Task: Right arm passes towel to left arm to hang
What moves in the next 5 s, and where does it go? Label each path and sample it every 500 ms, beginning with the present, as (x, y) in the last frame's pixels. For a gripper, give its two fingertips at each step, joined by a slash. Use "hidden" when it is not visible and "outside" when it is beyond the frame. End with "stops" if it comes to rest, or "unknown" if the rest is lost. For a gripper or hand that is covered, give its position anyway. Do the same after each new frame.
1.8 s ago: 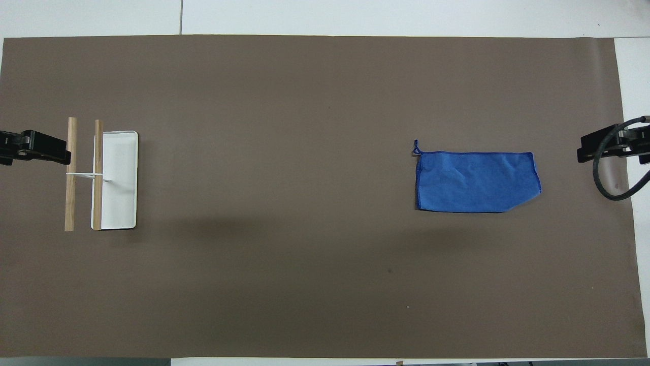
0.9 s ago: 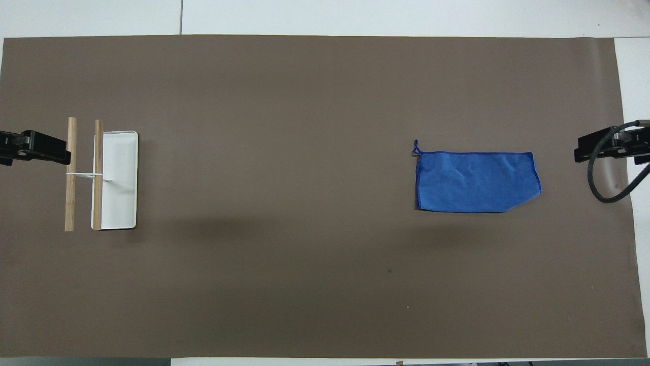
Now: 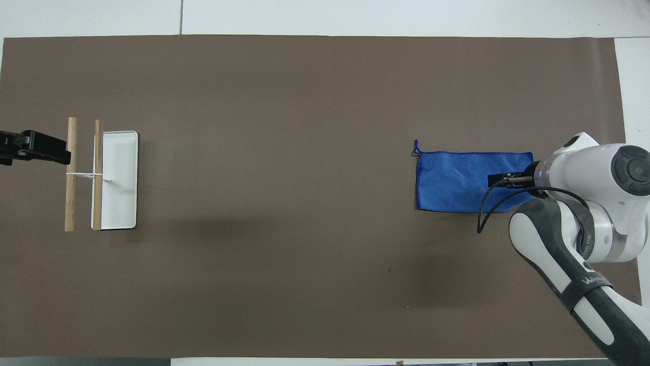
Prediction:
blue towel: (476, 181) (476, 181) (477, 181) (471, 175) (445, 150) (365, 130) (267, 128) (216, 145) (194, 154) (187, 159) (183, 161)
robot's left gripper: (63, 158)/(8, 159) (63, 158)/(8, 159) (63, 158)/(8, 159) (62, 158)/(7, 159) (62, 158)/(7, 159) (62, 158)/(7, 159) (63, 162)/(8, 163) (90, 159)/(42, 173) (131, 142)/(102, 181) (156, 147)/(144, 194) (169, 149)/(165, 186)
robot's right gripper: (528, 182)/(491, 183) (519, 189)/(486, 191) (506, 189)/(491, 190) (501, 186)/(499, 186) (464, 151)/(461, 151) (382, 120)/(379, 119) (264, 122)/(262, 119) (206, 134)/(204, 131) (185, 152)/(183, 149) (182, 150)/(180, 147) (176, 156)/(174, 153)

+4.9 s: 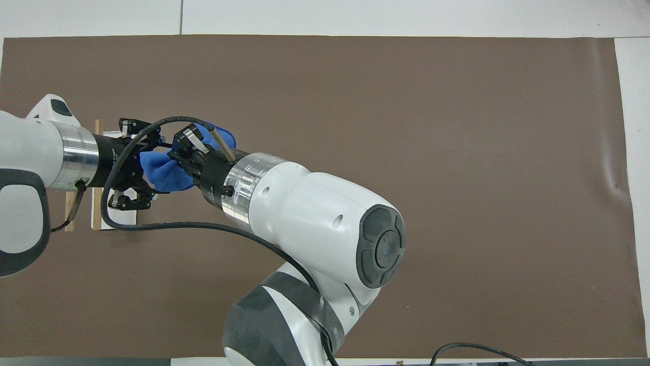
blue towel: (183, 162) (183, 160) (174, 169) (164, 174) (145, 171) (116, 160) (93, 148) (82, 152) (89, 159) stops
robot's left gripper: (169, 147)/(164, 188) (167, 164)/(167, 165) (162, 160)/(162, 161) (136, 156)/(135, 157) (100, 157)/(99, 157) (71, 129)/(71, 130) (26, 115)/(26, 115) (18, 120)/(17, 121) (23, 137)/(22, 138) (15, 143)/(15, 143) (8, 143)/(5, 148)
robot's right gripper: (176, 156)/(174, 153) (177, 155)/(176, 152) (195, 150)/(184, 133) (281, 119)/(248, 84) (414, 105)/(378, 88) (470, 115)/(426, 107) (549, 128)/(497, 123) (625, 153)/(564, 149) outside/(598, 166) outside/(597, 160) outside/(597, 155)

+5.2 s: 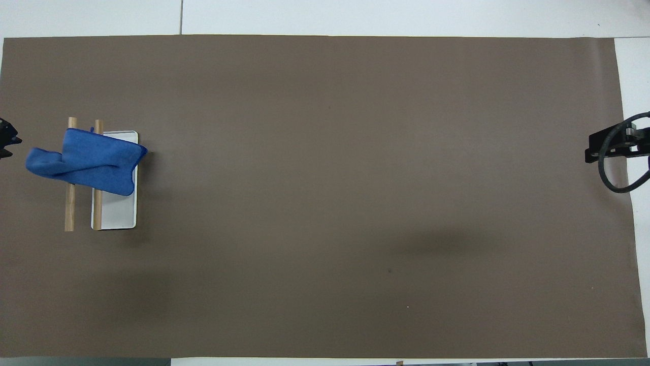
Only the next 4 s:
robot's left gripper: (11, 139)/(1, 152) (3, 120)/outside (34, 110)/(2, 145) (72, 124)/(26, 142) (95, 148)/(45, 157) (80, 150)/(27, 159) (78, 153)/(25, 161) stops
robot's right gripper: (649, 163)/(590, 157) (645, 162)/(585, 156) (634, 158)/(576, 154) stops

